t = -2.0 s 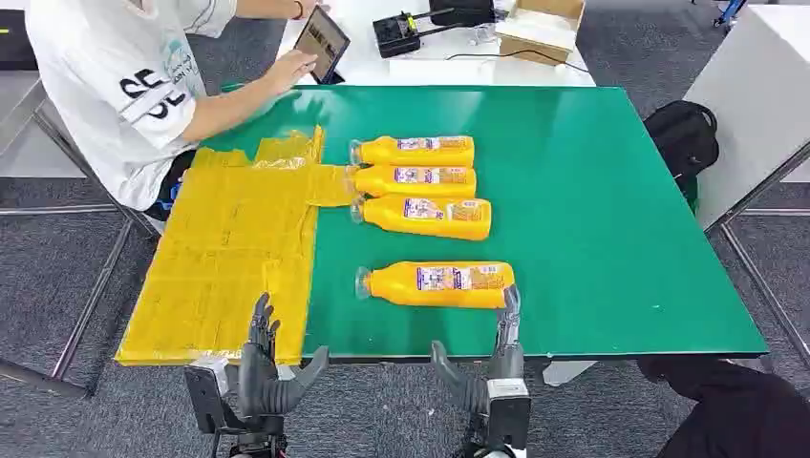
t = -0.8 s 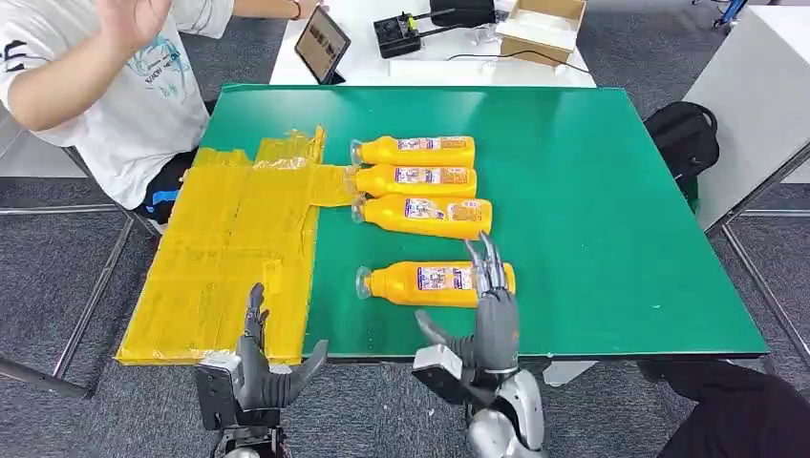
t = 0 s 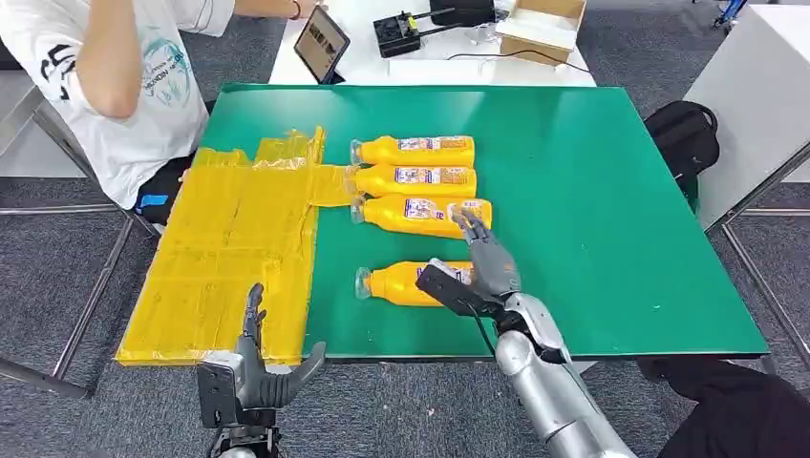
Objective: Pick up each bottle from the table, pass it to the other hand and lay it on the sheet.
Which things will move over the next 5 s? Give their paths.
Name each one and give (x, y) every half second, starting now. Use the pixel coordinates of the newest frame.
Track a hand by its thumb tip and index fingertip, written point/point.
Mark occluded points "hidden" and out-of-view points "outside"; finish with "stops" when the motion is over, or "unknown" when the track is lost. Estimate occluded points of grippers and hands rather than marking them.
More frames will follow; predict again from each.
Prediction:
orange bottle with clear cap: (437, 283) (437, 283) (437, 283) (438, 271) (436, 263) (439, 229) (441, 220) (389, 268) (346, 304) (346, 308) (329, 298)
orange bottle with clear cap: (424, 216) (424, 216) (424, 216) (424, 216) (424, 216) (424, 216) (424, 216) (424, 216) (424, 216) (427, 218) (443, 231)
left robot hand: (320, 344)/(259, 286) (318, 343)/(257, 286) (316, 345)/(257, 288) (319, 349)/(261, 292) (320, 352)/(263, 295) (335, 340)/(278, 279) (353, 319)/(306, 249) (362, 310)/(318, 234) (368, 312)/(325, 231) (372, 311)/(343, 242) (356, 298)/(318, 249)
right robot hand: (430, 276)/(456, 215) (430, 301)/(433, 244) (451, 301)/(453, 243) (452, 292)/(452, 245) (453, 287)/(451, 245) (458, 268)/(475, 219) (452, 272)/(488, 218) (403, 318)/(433, 260) (361, 351)/(385, 292) (357, 352)/(382, 295) (352, 357)/(382, 287)
human hand (white-shirted person's right) on the left: outside outside outside outside outside outside outside outside (196, 52)/(206, 63) (351, 149)/(374, 158) (393, 197)/(417, 207)

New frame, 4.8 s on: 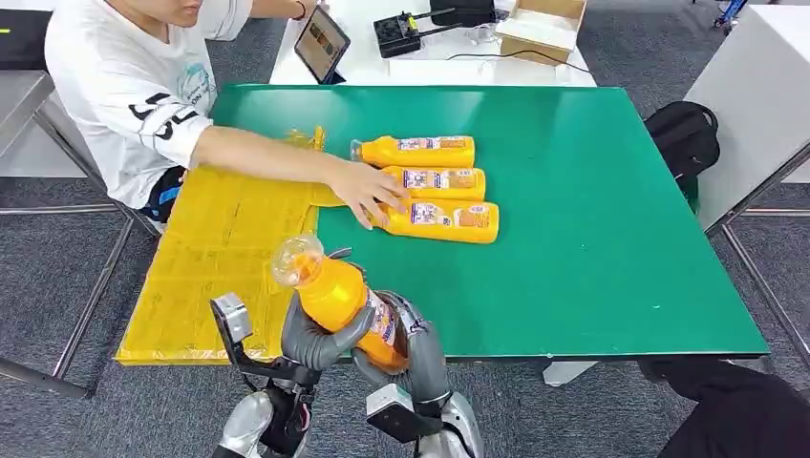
orange bottle with clear cap: (347, 309) (301, 281) (221, 240) (171, 240) (180, 264) (184, 280) (191, 267) (191, 272) (192, 277) (193, 277) (227, 171)
orange bottle with clear cap: (432, 220) (461, 248) (454, 295) stops
left robot hand: (371, 310)/(348, 252) (333, 280)/(272, 244) (258, 235)/(196, 214) (218, 253)/(210, 197) (221, 271)/(219, 226) (225, 286)/(225, 244) (233, 272)/(224, 226) (230, 250)/(210, 207) (218, 226)/(184, 185) (240, 232)/(181, 193) (286, 270)/(218, 216)
right robot hand: (356, 352)/(381, 295) (346, 364)/(383, 275) (389, 344)/(402, 251) (434, 328)/(444, 230) (439, 325)/(448, 229) (434, 324)/(442, 232) (448, 319)/(463, 232) (446, 319)/(460, 235) (440, 319)/(454, 238) (394, 322)/(429, 237) (419, 310)/(440, 237)
human hand (white-shirted person's right) on the left: (387, 181)/(410, 194) (402, 220)/(428, 228) (402, 261)/(423, 285) (253, 23)/(273, 35) (154, 56)/(181, 58) (157, 46)/(185, 44) (161, 49)/(184, 49) (164, 54)/(186, 56) (167, 57)/(188, 59) (165, 204)/(155, 240) (195, 153)/(192, 179)
human hand of black-clothed person: outside outside (778, 424)/(739, 405) (725, 402)/(690, 387) (709, 407)/(676, 395) (732, 420)/(683, 397) (749, 421)/(699, 400) (779, 423)/(737, 400) (805, 428)/(780, 411) outside outside

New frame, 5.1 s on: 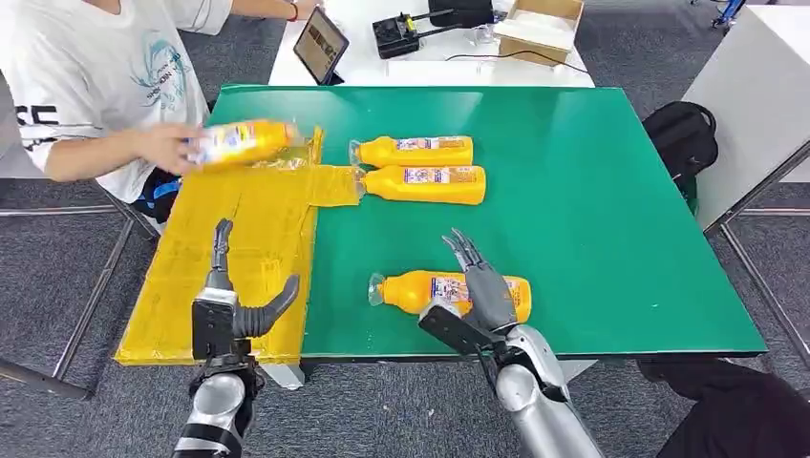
orange bottle with clear cap: (453, 296) (453, 296) (453, 295) (453, 294) (455, 277) (458, 260) (466, 238) (466, 225) (432, 254) (423, 268) (428, 268)
orange bottle with clear cap: (423, 183) (423, 183) (423, 183) (423, 183) (422, 185) (422, 186) (422, 185) (423, 183) (423, 183) (426, 186) (438, 223)
left robot hand: (295, 278)/(227, 221) (297, 284)/(232, 224) (300, 291)/(238, 232) (302, 300)/(244, 242) (304, 301)/(248, 245) (306, 302)/(251, 247) (309, 301)/(254, 247) (319, 301)/(265, 243) (353, 307)/(310, 229) (375, 314)/(339, 224) (380, 322)/(343, 233)
right robot hand: (428, 307)/(444, 237) (430, 315)/(434, 258) (439, 315)/(442, 259) (451, 314)/(456, 254) (462, 300)/(469, 252) (474, 286)/(483, 250) (473, 275)/(497, 230) (463, 271)/(501, 215) (425, 299)/(465, 241) (412, 309)/(455, 256) (417, 310)/(460, 257)
human hand (white-shirted person's right) on the left: (202, 132)/(204, 152) (202, 99)/(212, 108) (205, 102)/(209, 116) (209, 115)/(202, 137) outside outside outside outside outside (312, 115)/(328, 122) (386, 205)/(396, 222)

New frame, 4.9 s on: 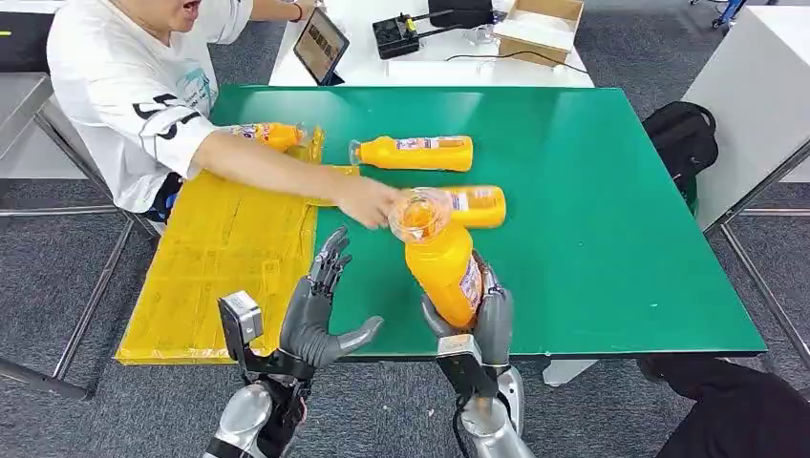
orange bottle with clear cap: (442, 262) (371, 292) (348, 307) (350, 308) (316, 278) (263, 238) (215, 238) (193, 262) (195, 266) (200, 265) (203, 262)
orange bottle with clear cap: (438, 206) (437, 290) stops
left robot hand: (380, 319)/(344, 229) (382, 334)/(339, 251) (382, 328)/(354, 237) (381, 327)/(363, 257) (350, 290)/(308, 247) (299, 245)/(236, 216) (256, 248)/(225, 209) (235, 271)/(229, 229) (236, 272)/(224, 230) (250, 260)/(229, 219) (222, 238)/(176, 206)
right robot hand: (425, 301)/(475, 253) (383, 348)/(400, 271) (368, 358)/(378, 286) (367, 359)/(378, 286) (354, 350)/(375, 272) (379, 326)/(388, 247) (405, 309)/(434, 224) (395, 302)/(459, 215) (377, 301)/(446, 222) (368, 307)/(432, 229) (371, 318)/(408, 239)
human hand (white-shirted person's right) on the left: (395, 192)/(405, 209) (348, 256)/(359, 277) (363, 181)/(381, 191) outside outside outside (119, 4)/(137, 1) (119, 5)/(134, 1) (114, 4)/(128, 1) (120, 15)/(132, 15) (143, 122)/(141, 145)
human hand of black-clothed person: outside outside outside outside outside (737, 424)/(697, 407) (715, 416)/(679, 403) (699, 414)/(662, 402) (717, 420)/(668, 405) (748, 419)/(691, 393) (777, 432)/(735, 411)

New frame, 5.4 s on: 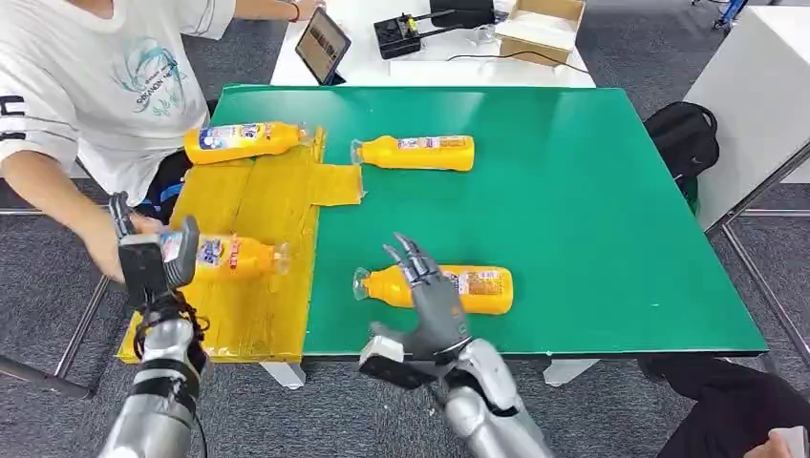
orange bottle with clear cap: (205, 258) (240, 164) stops
orange bottle with clear cap: (434, 288) (434, 288) (434, 286) (434, 282) (436, 268) (438, 261) (427, 240) (467, 199) (444, 220) (400, 258) (398, 262)
orange bottle with clear cap: (414, 152) (414, 152) (414, 152) (414, 152) (414, 153) (414, 154) (414, 153) (414, 152) (432, 202) (444, 266) (444, 286)
left robot hand: (191, 219)/(121, 195) (235, 253)/(149, 211) (244, 262)/(165, 213) (255, 269)/(182, 221) (259, 274)/(188, 228) (262, 274)/(191, 230) (269, 275)/(198, 231) (293, 273)/(229, 224) (329, 279)/(278, 219) (352, 291)/(309, 223) (366, 298)/(324, 230)
right robot hand: (375, 326)/(386, 247) (424, 304)/(437, 242) (437, 306)/(442, 256) (448, 303)/(451, 245) (453, 291)/(454, 242) (453, 285)/(452, 244) (445, 277)/(457, 230) (469, 254)/(512, 201) (447, 274)/(494, 217) (410, 306)/(446, 251) (407, 308)/(441, 256)
human hand (white-shirted person's right) on the left: (165, 226)/(149, 272) (177, 137)/(202, 158) (175, 164)/(185, 182) outside outside outside (185, 125)/(194, 137) (290, 123)/(308, 132) (365, 187)/(383, 203) (375, 259)/(391, 286) (259, 153)/(271, 174)
human hand of black-clothed person: (800, 445)/(773, 433) (797, 450)/(769, 439) (792, 452)/(763, 440) (787, 451)/(757, 440) (787, 451)/(756, 440) (790, 451)/(760, 439) outside outside outside outside outside

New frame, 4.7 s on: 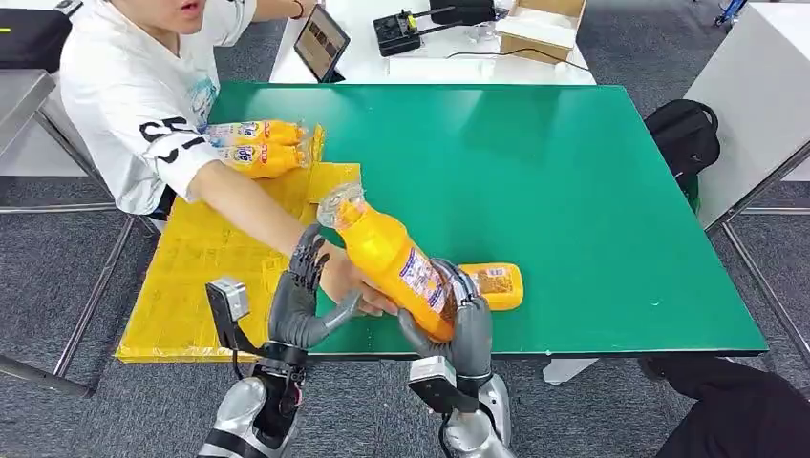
orange bottle with clear cap: (395, 266) (400, 259) (365, 277) (335, 295) (333, 300) (334, 300) (269, 251) (209, 200) (178, 230) (189, 256) (195, 272)
left robot hand: (358, 296)/(316, 226) (371, 299)/(329, 232) (367, 301)/(328, 234) (359, 302)/(325, 237) (349, 291)/(328, 248) (356, 295)/(337, 247) (300, 245)/(259, 203) (246, 202)/(190, 157) (229, 244)/(223, 199) (233, 263)/(228, 219) (235, 275)/(232, 232)
right robot hand: (404, 314)/(438, 261) (409, 304)/(443, 253) (379, 323)/(404, 269) (353, 340)/(368, 281) (349, 344)/(370, 285) (344, 353)/(368, 280) (355, 329)/(372, 257) (402, 315)/(406, 232) (424, 310)/(435, 219) (420, 310)/(429, 221) (418, 310)/(425, 223)
human hand (white-shirted person's right) on the left: (380, 278)/(396, 309) (178, 70)/(187, 83) outside outside outside outside outside outside outside outside outside
human hand of black-clothed person: outside outside outside outside outside outside (807, 428)/(778, 423) (728, 397)/(691, 381) (700, 399)/(668, 385) (706, 408)/(667, 393) (710, 414)/(666, 399)

